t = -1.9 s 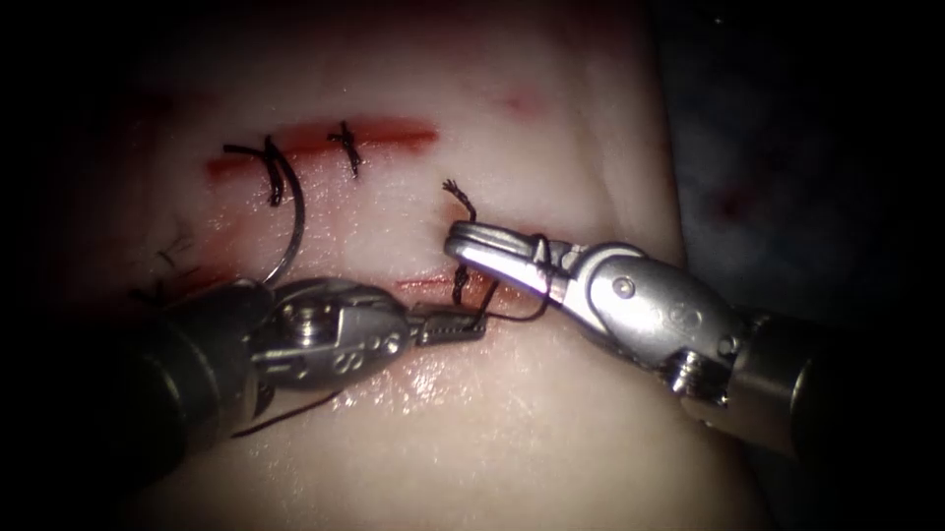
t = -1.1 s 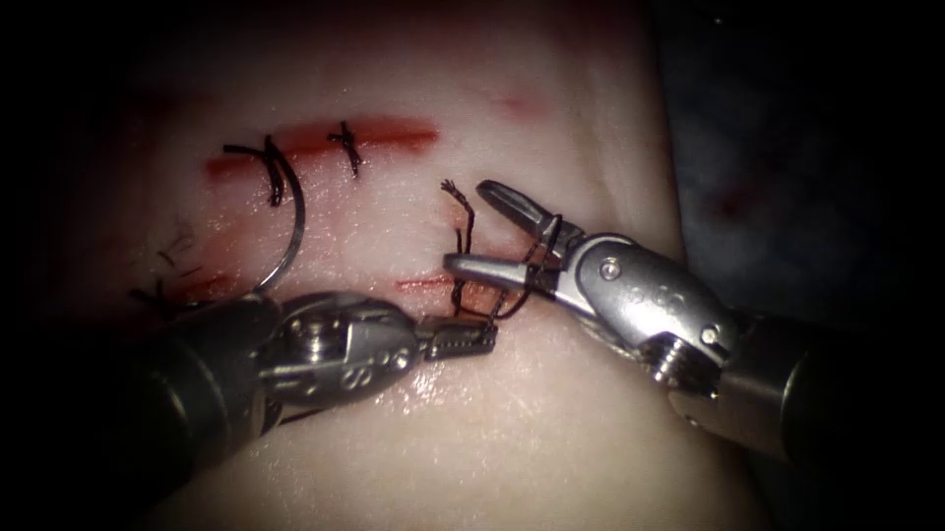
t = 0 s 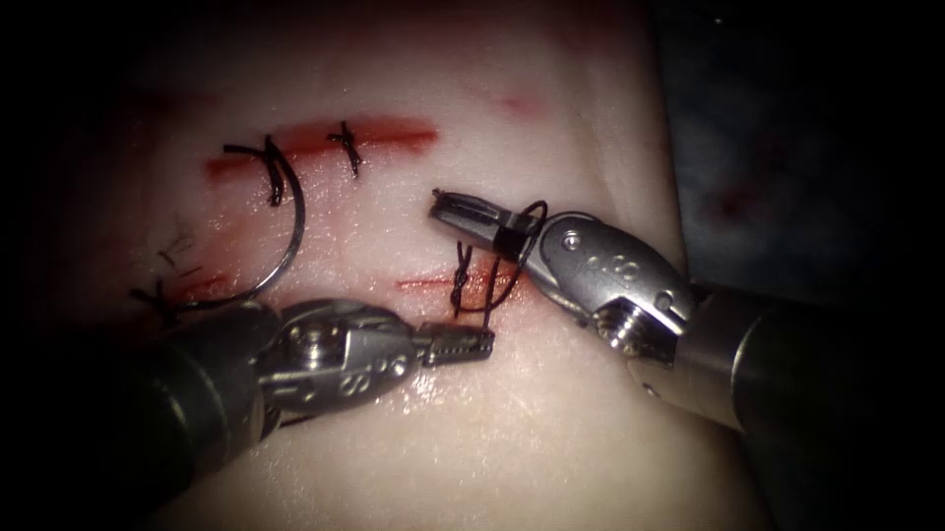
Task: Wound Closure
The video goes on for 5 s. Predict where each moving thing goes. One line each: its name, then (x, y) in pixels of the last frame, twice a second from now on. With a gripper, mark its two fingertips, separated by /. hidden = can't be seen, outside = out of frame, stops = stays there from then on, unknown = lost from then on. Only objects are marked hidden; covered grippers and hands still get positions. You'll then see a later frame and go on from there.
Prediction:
curved suture needle: (292, 221) (292, 221) (286, 224) (307, 213) (345, 191) (361, 179) (365, 172) (372, 174) (368, 197) (349, 272) (339, 304)
long black suture thread: (349, 342) (307, 336) (297, 231) (343, 168) (428, 135) (454, 114) (448, 108) (452, 118) (425, 155) (338, 260) (297, 311)
short black suture tail: (453, 215) (462, 226) (462, 265) (464, 289) (466, 304) (456, 321) (452, 332) (456, 349) (461, 357) stops
left gripper: (492, 336)/(492, 353) (416, 274)/(415, 291) (377, 88)/(377, 104) outside outside outside outside outside outside (245, 118)/(245, 140) (242, 155)/(242, 178)
right gripper: (437, 196)/(433, 211) (455, 207)/(449, 221) (456, 252)/(450, 265) (457, 280)/(451, 293) (459, 297)/(453, 310) (444, 315)/(438, 328) (440, 326)/(433, 338) (439, 339)/(416, 402) (473, 349)/(443, 446) (513, 339)/(486, 434) (489, 290)/(464, 385)

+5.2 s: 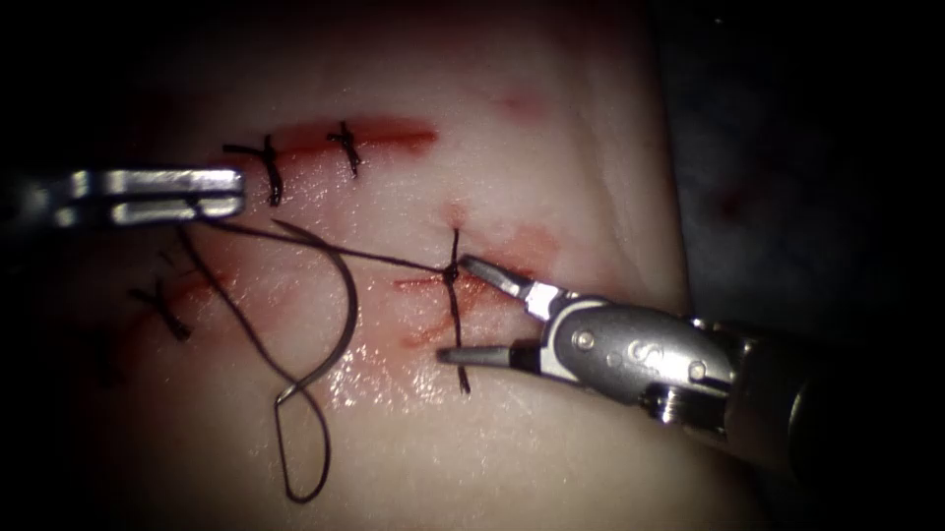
curved suture needle: (338, 305) (337, 305) (332, 304) (324, 307) (314, 311) (316, 300) (315, 340) (324, 380) (332, 386) stops
long black suture thread: (292, 317) (296, 342) (297, 355) (287, 358) (276, 360) (289, 366) (293, 423) (273, 491) (269, 497) (281, 472) (258, 457)
left gripper: (241, 180)/(241, 204) (266, 223)/(266, 248) (281, 250)/(281, 278) (281, 260)/(281, 290) (286, 264)/(286, 294) (289, 275)/(289, 303) (273, 342)/(272, 370) (306, 427)/(309, 445) (311, 369)/(322, 454) (270, 226)/(291, 432) (66, 255)/(66, 413)
right gripper: (462, 260)/(437, 355) (416, 219)/(389, 310) (384, 210)/(358, 297) (368, 207)/(342, 296) (359, 207)/(334, 298) (348, 233)/(335, 279) (365, 240)/(353, 304) (510, 254)/(488, 355) (608, 280)/(583, 381) (626, 299)/(602, 395) (620, 314)/(598, 407)

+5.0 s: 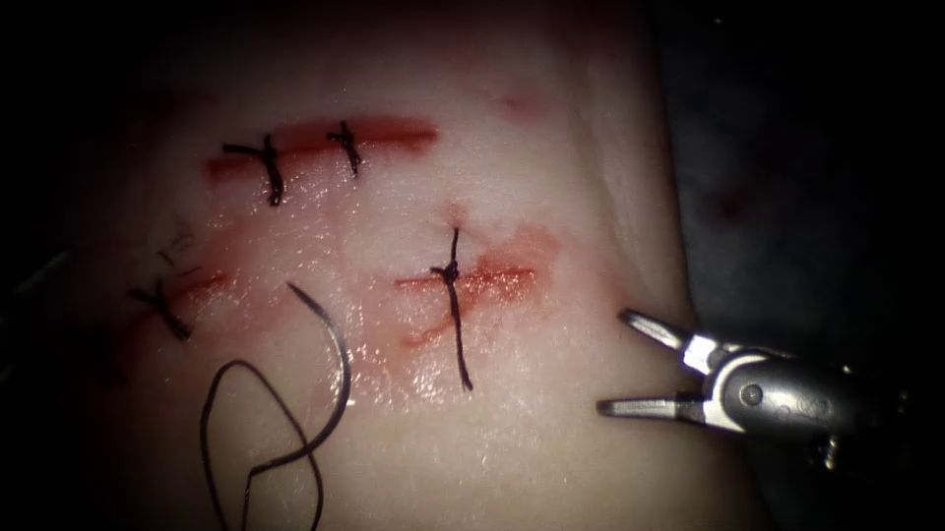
short black suture tail: (461, 354) (461, 354) (461, 354) (461, 354) (461, 354) (457, 353) (443, 350) (434, 348) (436, 348) (443, 350) (450, 351)
left gripper: (66, 255)/(66, 413) (123, 220)/(150, 393) (408, 316)/(444, 448) (476, 349)/(498, 447) (480, 357)/(482, 428) (478, 363)/(473, 401) (465, 363)/(466, 378) (454, 361)/(454, 377) (451, 361)/(451, 378) (460, 364)/(460, 381) (470, 368)/(470, 384)
right gripper: (620, 314)/(598, 407) (607, 317)/(587, 411) (612, 319)/(592, 414) (613, 320)/(593, 414) (611, 319)/(591, 414) (609, 321)/(590, 416) (591, 324)/(574, 420) (535, 313)/(527, 408) (459, 287)/(457, 375) (413, 268)/(412, 354) (380, 253)/(381, 339)

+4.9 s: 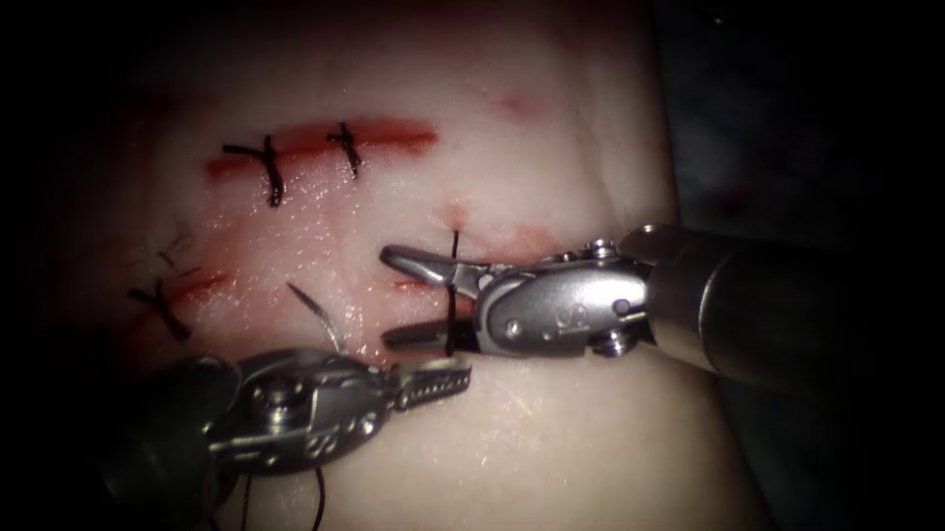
curved suture needle: (332, 386) (332, 386) (332, 386) (332, 386) (332, 388) (331, 391) (331, 391) (331, 390) (329, 391) (319, 398) (304, 433)
long black suture thread: (260, 457) (260, 457) (260, 457) (256, 457) (250, 458) (235, 467) (218, 477) (218, 474) (216, 473) (214, 476) (212, 496)
short black suture tail: (450, 351) (450, 351) (449, 355) (460, 378) (474, 402) (434, 407) (357, 355) (327, 227) (315, 159) (275, 179) (251, 188)
left gripper: (470, 367)/(470, 383) (470, 370)/(470, 386) (471, 376)/(471, 394) (481, 406)/(481, 423) (492, 425)/(494, 457) (451, 417)/(459, 476) (378, 365)/(397, 437) (352, 236)/(380, 318) (337, 162)/(368, 242) (280, 188)/(309, 272) (234, 216)/(270, 332)
right gripper: (382, 254)/(382, 339) (372, 251)/(374, 338) (366, 288)/(366, 302) (470, 260)/(461, 315) (603, 229)/(583, 325) (642, 226)/(616, 323) (625, 237)/(600, 334) (607, 251)/(583, 345) (594, 266)/(570, 359) (584, 274)/(560, 366) (576, 274)/(553, 367)

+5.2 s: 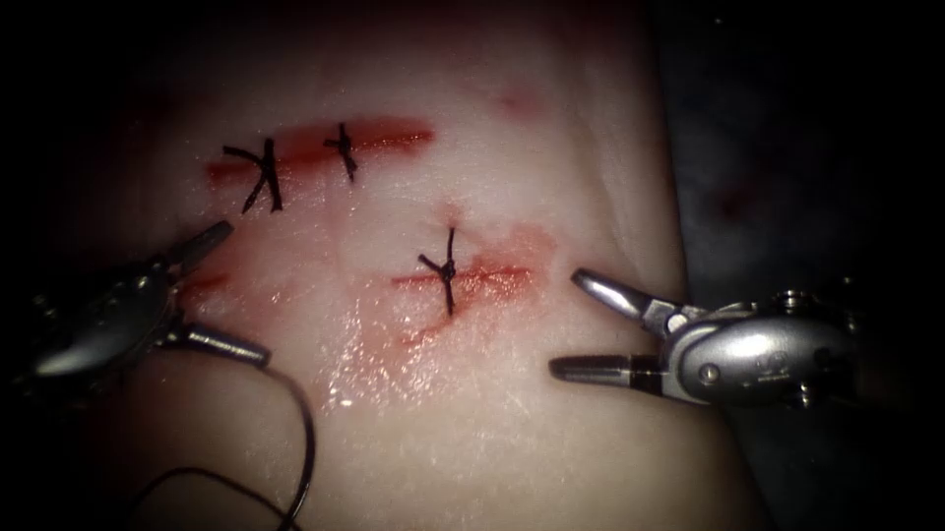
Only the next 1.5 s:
curved suture needle: (298, 454) (315, 449) (328, 445) (329, 444)
long black suture thread: (211, 507) (215, 493) (219, 482) (219, 482)
left gripper: (230, 226)/(269, 357) (271, 217)/(302, 358) (306, 212)/(326, 358) (313, 215)/(314, 354)
right gripper: (574, 274)/(551, 367) (556, 265)/(537, 369) (545, 254)/(532, 365) (561, 236)/(555, 344)

